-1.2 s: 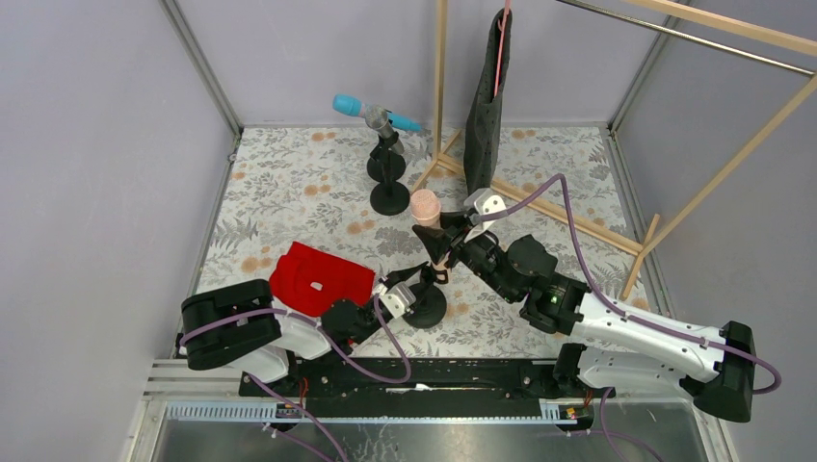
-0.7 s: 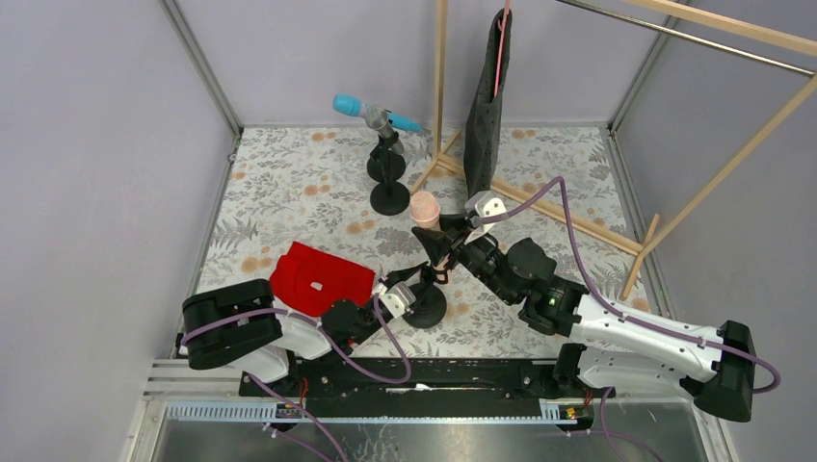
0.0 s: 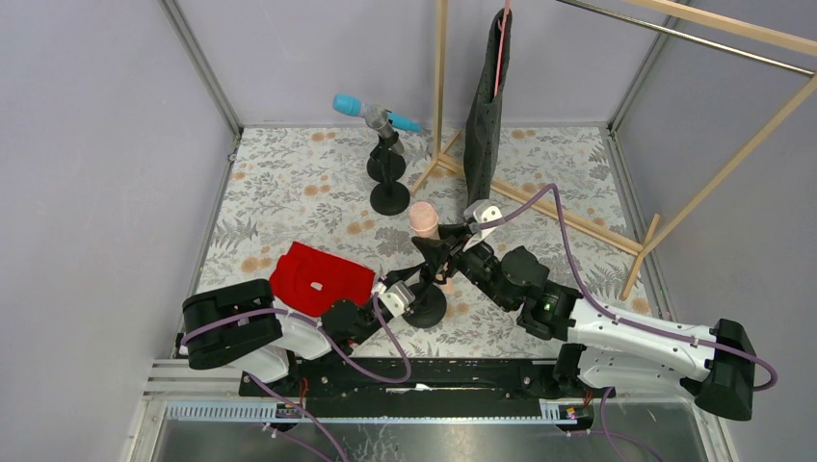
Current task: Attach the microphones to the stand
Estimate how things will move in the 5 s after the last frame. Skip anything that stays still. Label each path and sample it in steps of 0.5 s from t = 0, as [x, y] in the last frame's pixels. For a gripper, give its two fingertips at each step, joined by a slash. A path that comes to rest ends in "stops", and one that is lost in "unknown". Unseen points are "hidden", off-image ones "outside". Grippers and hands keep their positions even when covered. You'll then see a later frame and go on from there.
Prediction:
pink microphone: [431, 245] [433, 250] [435, 254] [437, 258] [437, 259] [436, 260] [435, 257] [431, 245] [422, 219] stops
black round-base microphone stand: [426, 297] [426, 297] [426, 297] [426, 297] [426, 297] [426, 297] [426, 296] [425, 287] [419, 264] stops
robot's left gripper: [429, 261]/[437, 271] [429, 261]/[437, 271] [429, 262]/[437, 272] [429, 262]/[437, 271] [428, 262]/[436, 271] [428, 262]/[436, 271] [429, 263]/[437, 272] [425, 251]/[434, 258] [402, 224]/[431, 243] [388, 226]/[421, 247] [352, 253]/[387, 255]
robot's right gripper: [413, 243]/[426, 232] [414, 247]/[428, 237] [418, 252]/[431, 242] [418, 254]/[432, 245] [419, 255]/[432, 246] [418, 254]/[432, 245] [405, 273]/[437, 251] [441, 275]/[473, 254] [458, 287]/[489, 271] [472, 284]/[507, 276] [483, 286]/[519, 281]

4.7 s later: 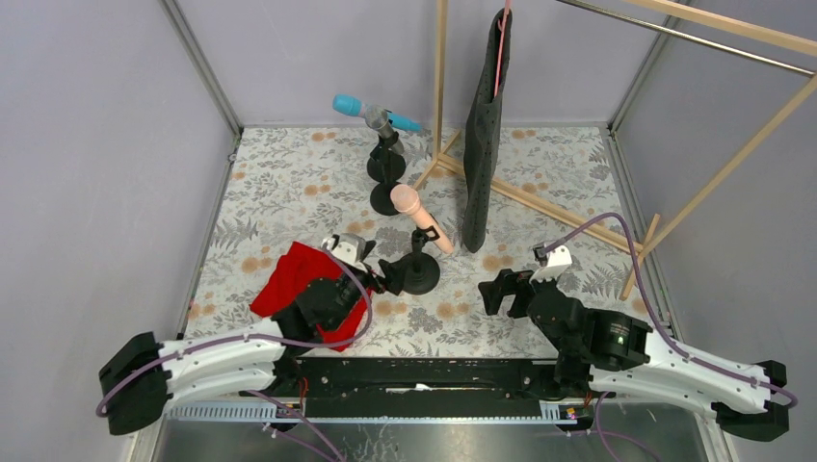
pink microphone: [421, 217] [421, 217] [421, 217] [421, 217] [421, 217] [419, 209] [412, 197] [384, 183] [371, 172] stops
black round-base microphone stand: [417, 262] [417, 262] [417, 262] [417, 262] [417, 262] [416, 258] [411, 250] [387, 234] [379, 223] stops
robot's left gripper: [376, 241]/[410, 255] [327, 243]/[361, 236] [309, 238]/[343, 230] [376, 265]/[406, 277] [400, 248]/[425, 264] [412, 231]/[422, 236] [414, 227]/[419, 230] [377, 209]/[382, 211] [369, 196]/[384, 200] [349, 198]/[383, 205] [309, 235]/[344, 231]
robot's right gripper: [480, 284]/[515, 278] [482, 284]/[520, 278] [501, 256]/[537, 259] stops

